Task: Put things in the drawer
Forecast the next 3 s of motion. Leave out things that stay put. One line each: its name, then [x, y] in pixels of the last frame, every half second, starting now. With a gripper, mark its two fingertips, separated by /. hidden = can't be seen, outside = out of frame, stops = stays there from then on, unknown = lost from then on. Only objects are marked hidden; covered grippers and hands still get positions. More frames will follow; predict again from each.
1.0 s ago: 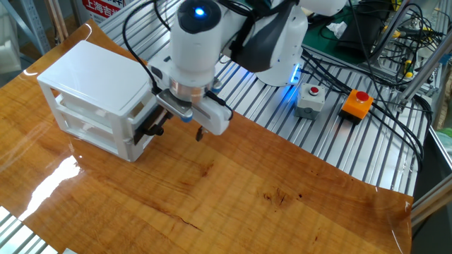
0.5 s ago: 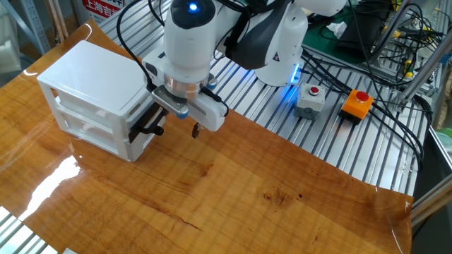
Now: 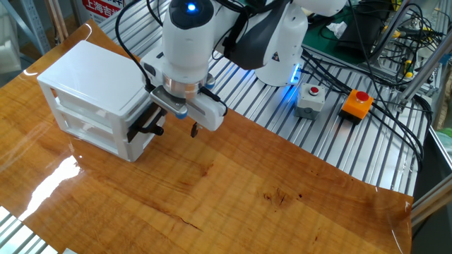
gripper: [165, 116]/[192, 134] [163, 116]/[190, 134] [161, 116]/[188, 134] [159, 116]/[187, 134] [157, 116]/[185, 134] [161, 116]/[188, 135] [174, 115]/[202, 134]

